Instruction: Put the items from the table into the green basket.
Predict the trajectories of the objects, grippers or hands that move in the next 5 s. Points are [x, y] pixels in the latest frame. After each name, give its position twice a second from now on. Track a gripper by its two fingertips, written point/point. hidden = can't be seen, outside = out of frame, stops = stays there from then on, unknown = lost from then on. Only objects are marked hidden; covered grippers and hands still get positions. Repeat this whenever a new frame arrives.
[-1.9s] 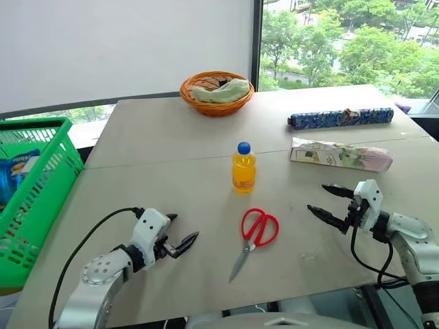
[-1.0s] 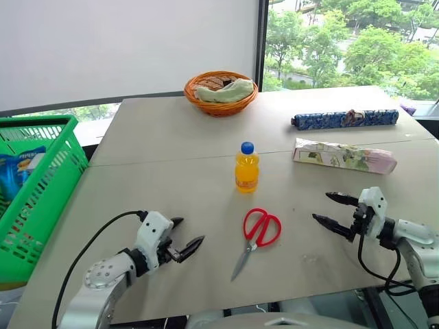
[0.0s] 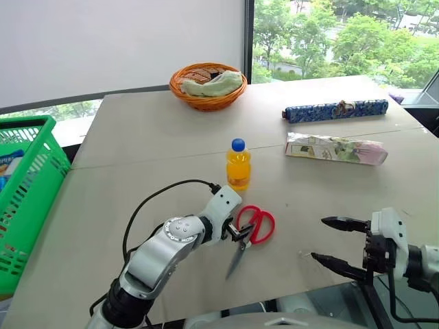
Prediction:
red-handled scissors: [251, 235] [238, 228] [202, 218] [155, 178] [176, 106] [185, 127] [192, 133] [192, 134] [190, 135] [189, 135] [186, 135]
orange juice bottle: [238, 166] [230, 166] [230, 164] [244, 162] [246, 163] [232, 165] [232, 165] [235, 166] [227, 163] [216, 159] [155, 133]
long pink illustrated box: [335, 149] [327, 145] [329, 144] [345, 147] [346, 147] [330, 143] [329, 145] [327, 145] [324, 145] stops
left gripper: [238, 212]/[254, 225] [228, 215]/[243, 221] [192, 207]/[204, 210] [144, 169]/[153, 171] [167, 98]/[176, 99] [169, 108]/[192, 118] [209, 150]/[223, 172] [234, 155]/[248, 176] [228, 150]/[244, 167] [216, 145]/[233, 157] [153, 121]/[172, 129]
right gripper: [321, 220]/[311, 254] [322, 216]/[311, 249] [316, 200]/[307, 232] [301, 158]/[290, 191] [307, 127]/[291, 154] [316, 132]/[298, 157] [318, 140]/[300, 164] [316, 146]/[298, 171] [310, 148]/[293, 173] [304, 150]/[288, 175] [294, 143]/[279, 170]

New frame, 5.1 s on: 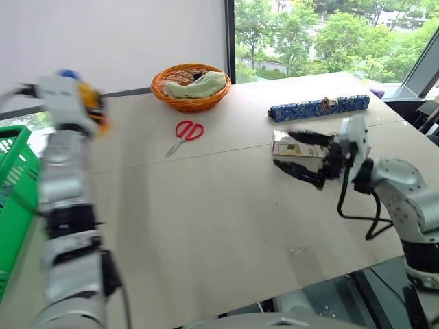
red-handled scissors: [185, 136] [214, 131] [211, 132] [205, 135] [182, 140] [153, 149] [123, 161] [142, 151] [204, 133] [208, 133] [208, 133]
long pink illustrated box: [321, 144] hidden hidden [337, 151] [314, 147] [287, 143] [262, 140] [279, 140] [338, 152] [342, 153] [342, 154]
left gripper: [84, 95]/[103, 100] outside outside outside outside [283, 134]/[288, 154] [272, 127]/[279, 143] [213, 126]/[231, 145] [196, 137]/[212, 165] [198, 138]/[216, 167] [201, 140]/[219, 168]
right gripper: [287, 133]/[273, 161] [255, 111]/[243, 146] [254, 112]/[242, 147] [280, 128]/[265, 157] [312, 149]/[292, 172] [330, 162]/[307, 180] [334, 159]/[310, 177] [333, 136]/[314, 154] [322, 135]/[309, 147] [323, 138]/[309, 153] [332, 142]/[321, 156]

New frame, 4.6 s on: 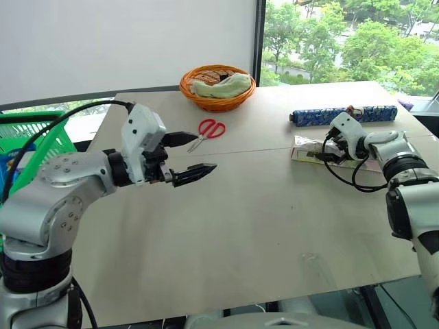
red-handled scissors: [208, 133] [208, 133] [208, 133] hidden hidden hidden hidden hidden [195, 134] [199, 132] [201, 132]
long pink illustrated box: [342, 154] [342, 155] [342, 155] [299, 142] [251, 128] [248, 132] [236, 132] [175, 97] [109, 64] [10, 48] hidden
left gripper: [199, 136]/[217, 164] [202, 141]/[219, 169] [205, 145]/[221, 174] [214, 130]/[229, 147] [224, 112]/[238, 117] [228, 110]/[245, 115] [229, 110]/[245, 114] [169, 77]/[185, 82] [113, 47]/[129, 51] outside outside
right gripper: [325, 139]/[313, 155] [333, 143]/[323, 157] [341, 146]/[333, 158] [303, 141]/[297, 150] [259, 136]/[254, 142] [254, 139]/[248, 144] [249, 141]/[243, 147] [260, 130]/[256, 146] [270, 120]/[269, 146] [267, 112]/[265, 143] [266, 111]/[264, 143]

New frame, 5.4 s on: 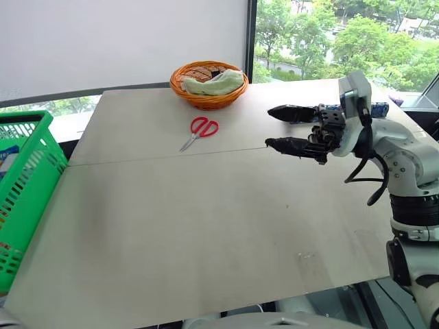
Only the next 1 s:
right gripper: [268, 112]/[265, 141] [272, 118]/[268, 146] [278, 127]/[272, 153]

